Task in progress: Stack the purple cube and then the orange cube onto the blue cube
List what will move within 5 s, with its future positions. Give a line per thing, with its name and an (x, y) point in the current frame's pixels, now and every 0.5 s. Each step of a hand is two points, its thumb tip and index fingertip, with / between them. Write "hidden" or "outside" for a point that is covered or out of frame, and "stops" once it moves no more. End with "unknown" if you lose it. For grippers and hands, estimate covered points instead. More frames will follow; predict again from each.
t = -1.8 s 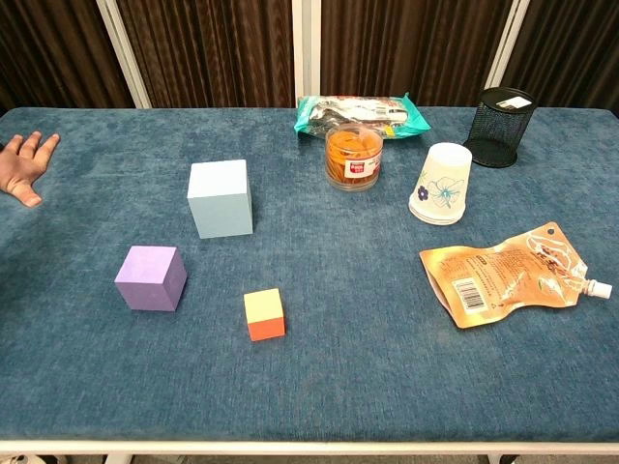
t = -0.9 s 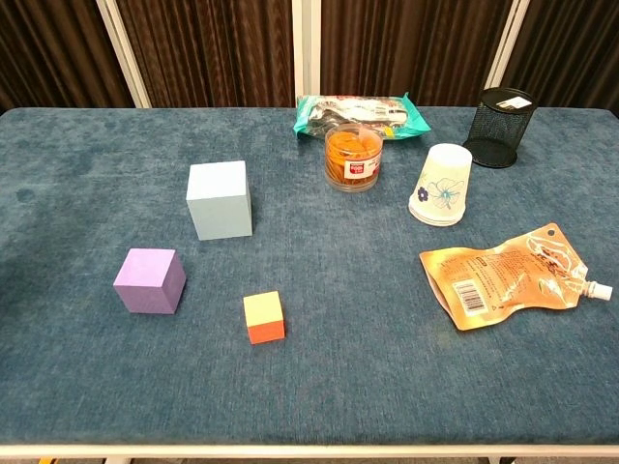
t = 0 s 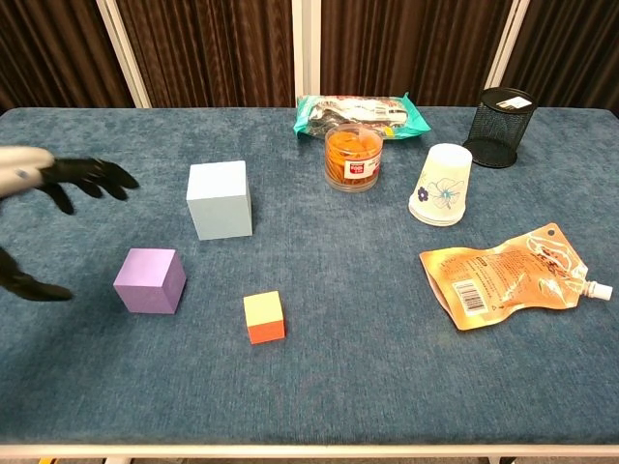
purple cube: (150, 280) (150, 280) (150, 280) (135, 249) (121, 186) (155, 151) (199, 146) (213, 151) (217, 159) stops
robot hand: (72, 296)/(138, 186) (114, 312)/(167, 222) (129, 303)/(163, 239) (119, 266)/(141, 214) (108, 198)/(124, 151) (144, 161)/(156, 117) (190, 154)/(198, 114) (205, 159)/(211, 121) (210, 168)/(219, 125) (180, 170)/(199, 110) (102, 180)/(129, 104)

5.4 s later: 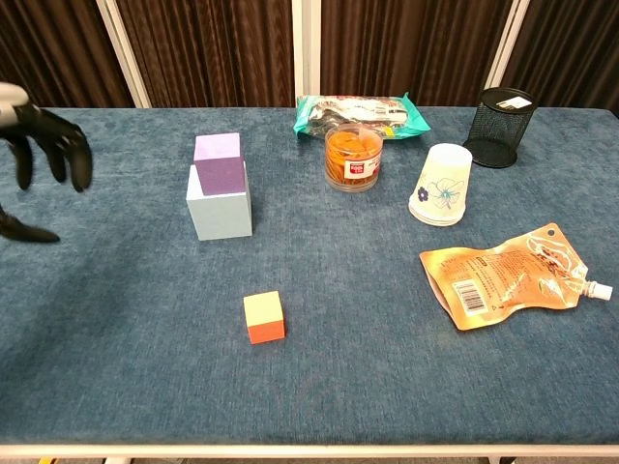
orange cube: (264, 317) (264, 317) (264, 317) (264, 317) (264, 317) (264, 317) (264, 317) (264, 317) (263, 318) (256, 308) (178, 245)
robot hand: (58, 239)/(82, 189) (135, 318)/(172, 264) (190, 326)/(229, 270) (230, 327)/(267, 268) (240, 329)/(283, 272) (235, 334)/(289, 291) (244, 335)/(305, 302) (244, 336)/(305, 312) (247, 336)/(300, 317) (244, 326)/(289, 308) (168, 261)/(209, 240)

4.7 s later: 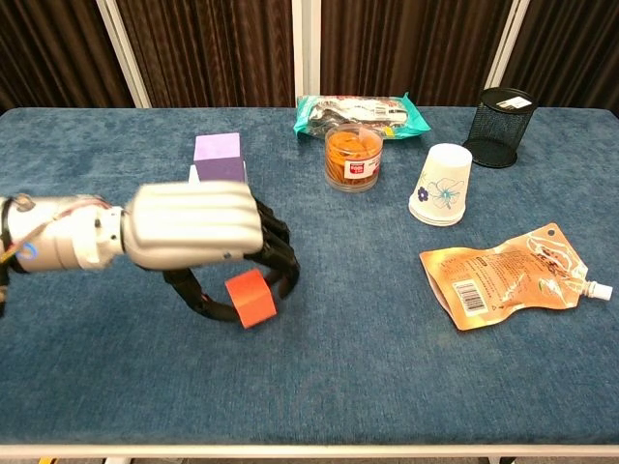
orange cube: (251, 298) (130, 209) (114, 130) (133, 99) (177, 106) (201, 118) (212, 124) (214, 129) stops
robot hand: (239, 315)/(282, 297) (121, 226)/(161, 202) (115, 144)/(142, 115) (141, 110)/(156, 80) (187, 118)/(198, 86) (213, 128)/(222, 99) (226, 134)/(233, 105) (227, 140)/(233, 110) (217, 155)/(238, 107) (180, 152)/(219, 78) (53, 157)/(85, 86)

